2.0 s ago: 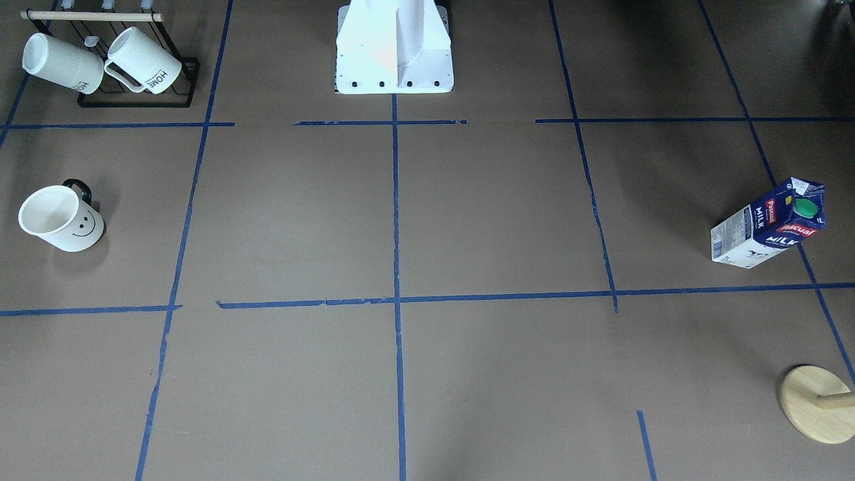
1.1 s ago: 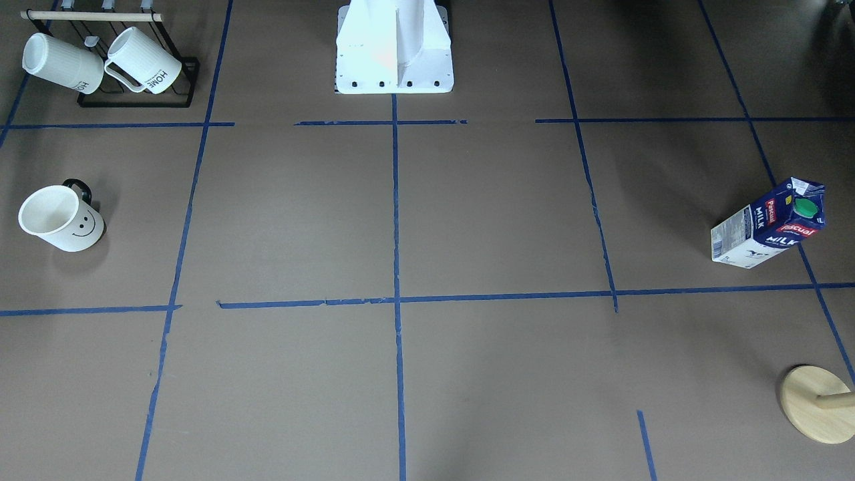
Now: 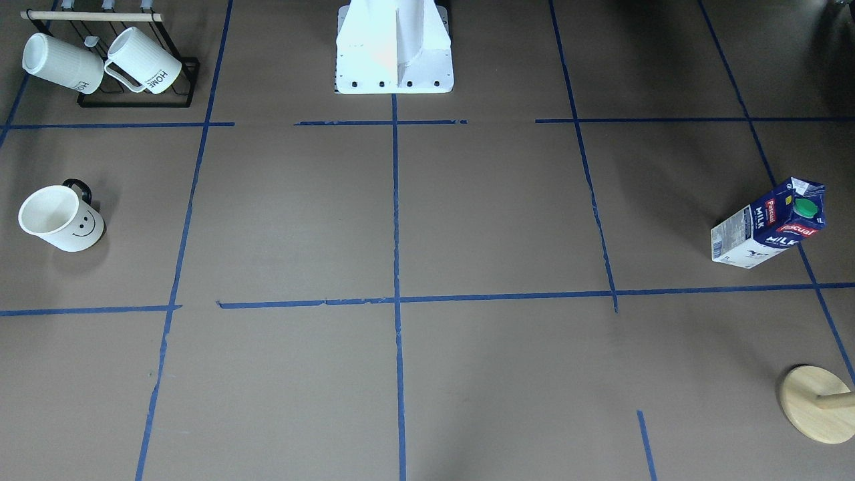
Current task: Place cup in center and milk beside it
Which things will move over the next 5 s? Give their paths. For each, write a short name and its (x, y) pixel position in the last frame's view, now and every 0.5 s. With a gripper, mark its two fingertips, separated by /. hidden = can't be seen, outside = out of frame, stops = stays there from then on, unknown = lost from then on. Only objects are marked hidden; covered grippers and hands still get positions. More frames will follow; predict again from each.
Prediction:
white mug with black handle: (63, 218) (63, 218) (67, 217) (82, 217) (96, 216) (174, 220) (285, 230) (345, 242) (380, 250) stops
robot's right gripper: outside outside (23, 210)/outside (45, 219)/(2, 223) (46, 221)/(42, 222) (139, 228)/(136, 229) (292, 242)/(288, 243) (349, 246)/(346, 246) (359, 251)/(355, 251) (360, 256)/(349, 256) (335, 251)/(286, 251)

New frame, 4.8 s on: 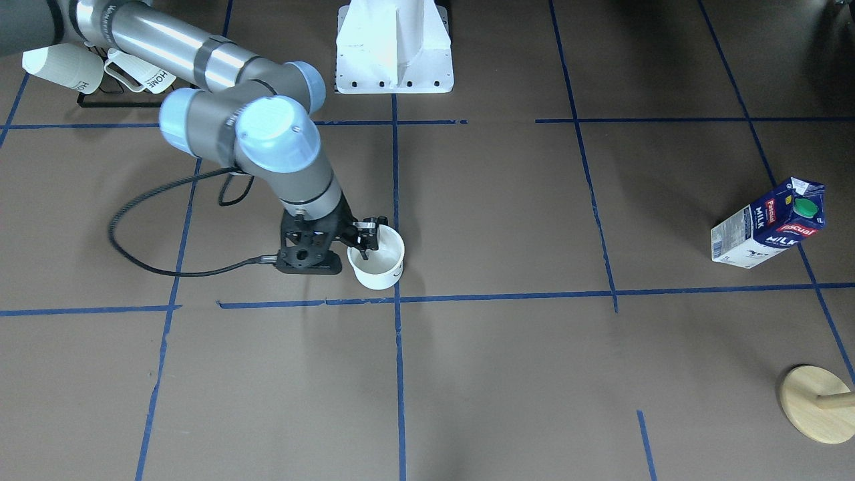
blue and white milk carton: (767, 224) (767, 224) (766, 225) (764, 227) (762, 229) (732, 232) (606, 236) (481, 241) (434, 239) stops
robot's left gripper: outside outside/(823, 197) (843, 212)/(791, 205) (820, 214)/(769, 206) (806, 217)/(763, 210) (786, 226)/(764, 222) (635, 229)/(612, 228) (474, 232)/(450, 233) (442, 232)/(418, 233) (441, 239)/(414, 240) (462, 236)/(404, 237)
robot's right gripper: (363, 255)/(331, 255) (288, 242)/(236, 244) (266, 245)/(213, 247) (266, 244)/(214, 247) (265, 245)/(212, 248) (257, 246)/(205, 248) (158, 245)/(102, 250) (71, 241)/(11, 249) stops

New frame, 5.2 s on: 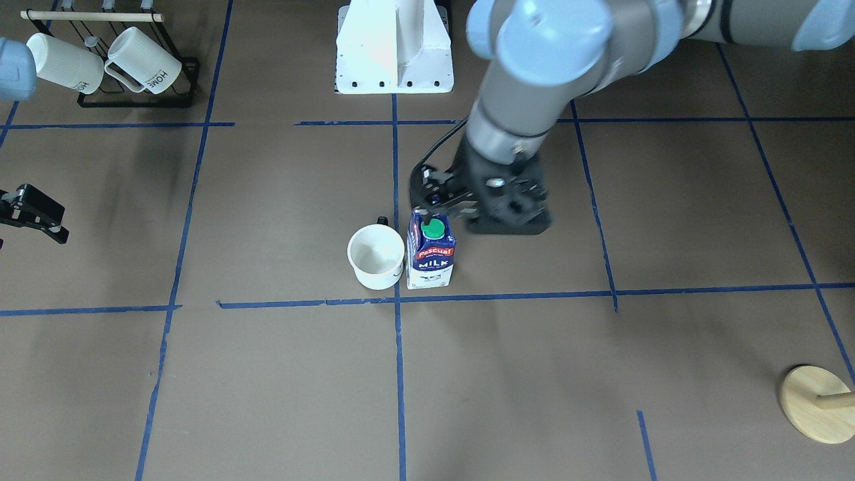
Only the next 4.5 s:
robot's left gripper: (485, 225)/(424, 224) (640, 212)/(579, 205) (854, 222)/(790, 209) outside outside outside outside outside outside outside
robot's right gripper: (64, 239)/(4, 248) (7, 244)/outside outside outside outside outside outside outside outside outside

